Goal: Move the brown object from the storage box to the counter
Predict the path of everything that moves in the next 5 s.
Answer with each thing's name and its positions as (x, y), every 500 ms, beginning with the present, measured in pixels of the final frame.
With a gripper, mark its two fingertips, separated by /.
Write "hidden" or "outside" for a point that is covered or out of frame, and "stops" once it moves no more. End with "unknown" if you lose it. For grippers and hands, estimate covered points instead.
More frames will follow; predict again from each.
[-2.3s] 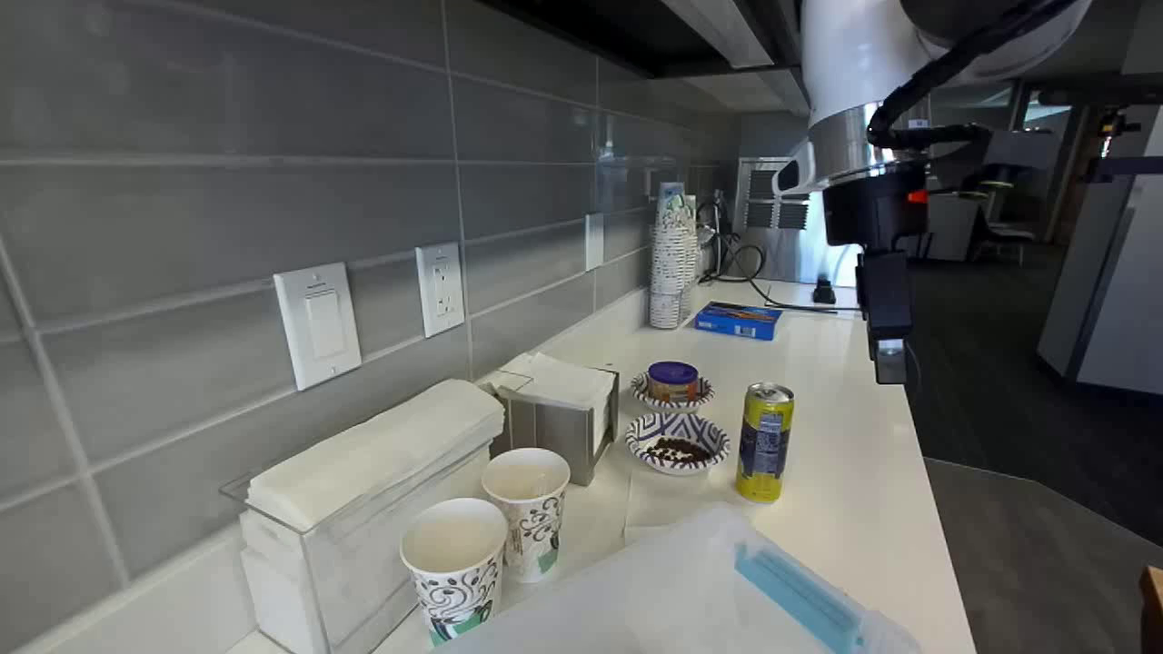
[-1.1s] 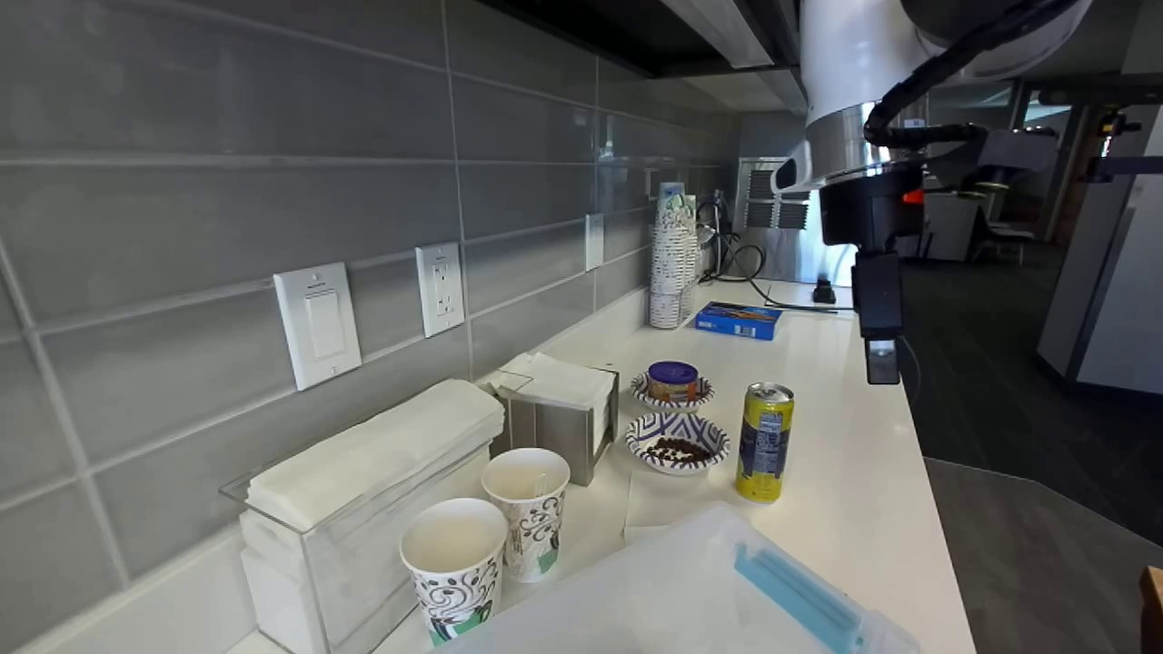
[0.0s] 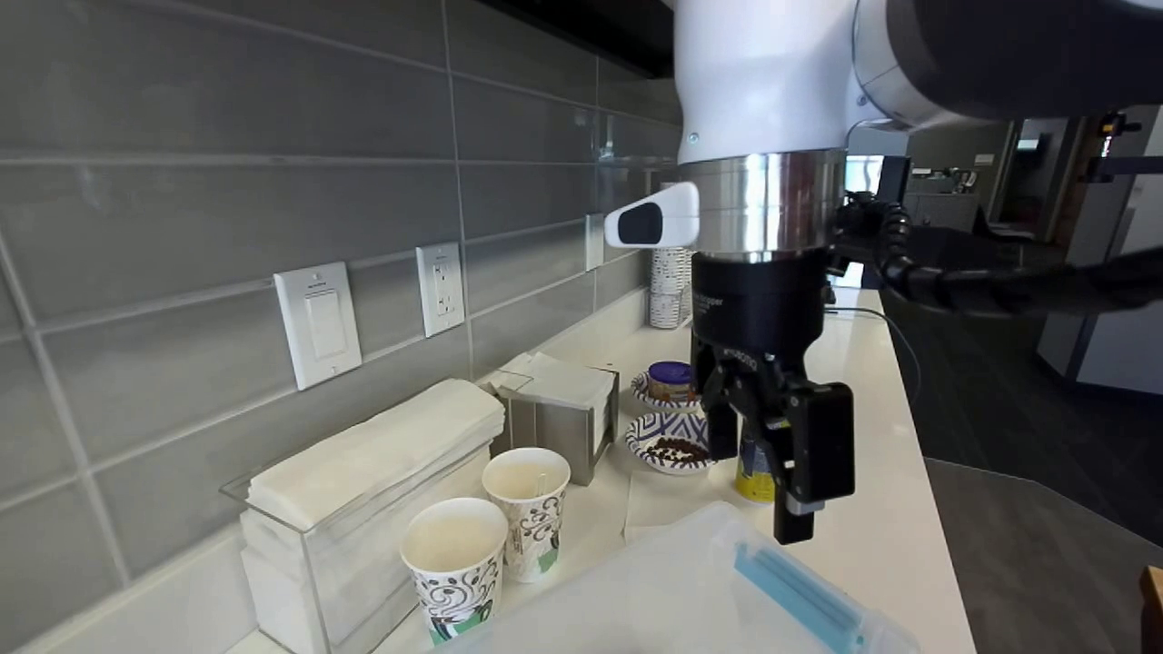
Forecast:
gripper: (724, 456)/(788, 531) (689, 497)/(792, 565) (687, 502)/(794, 572) (661, 569)/outside (639, 567)/outside (628, 613)/outside (620, 638)/outside outside outside outside outside

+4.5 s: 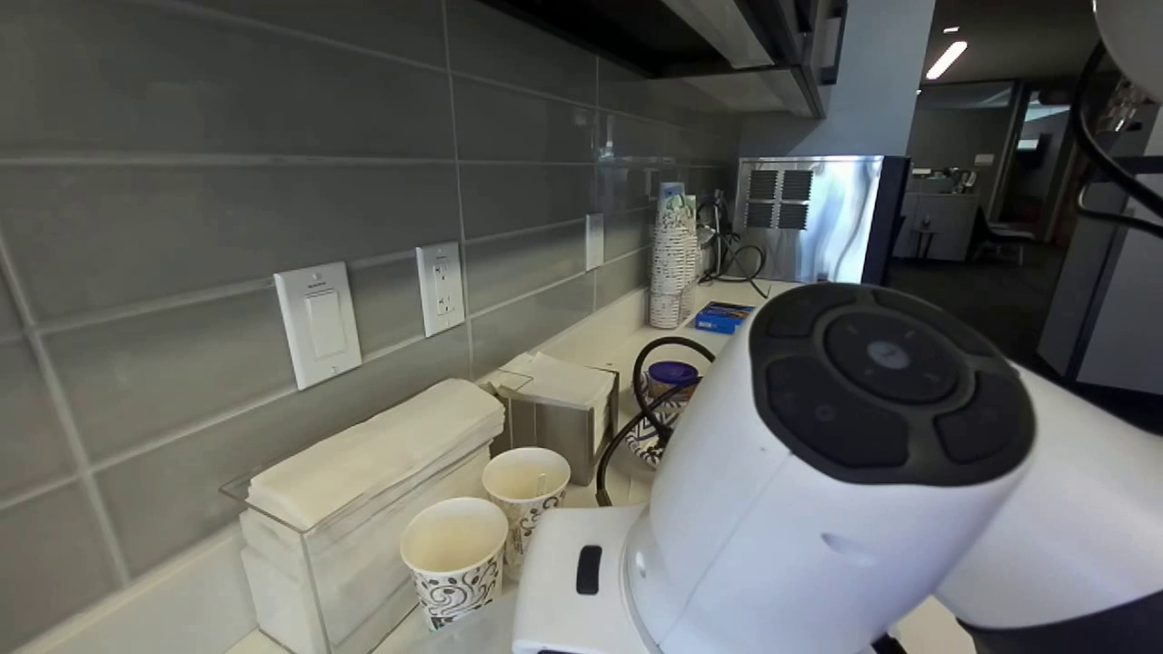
brown bottle in card packaging: hidden hidden hidden (687, 630) (770, 503) (836, 399) (834, 396) (794, 403) (747, 448) (704, 490) (681, 519)
gripper: outside outside outside (672, 632)/outside (787, 479)/(813, 506) (867, 389)/(883, 409) (864, 387)/(880, 407) (825, 396)/(831, 414) (769, 444)/(771, 461) (728, 483)/(730, 500) (704, 512)/(706, 529)

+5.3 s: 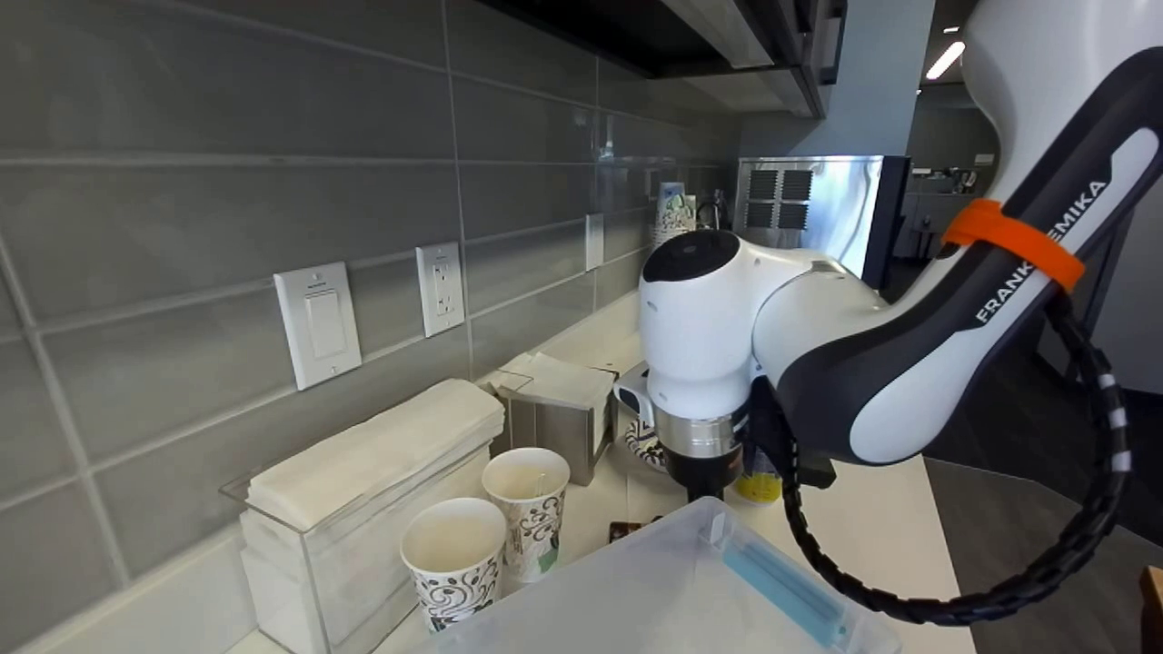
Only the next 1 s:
gripper: (704, 525)/(706, 543) (689, 475)/(692, 520) (726, 376)/(718, 437)

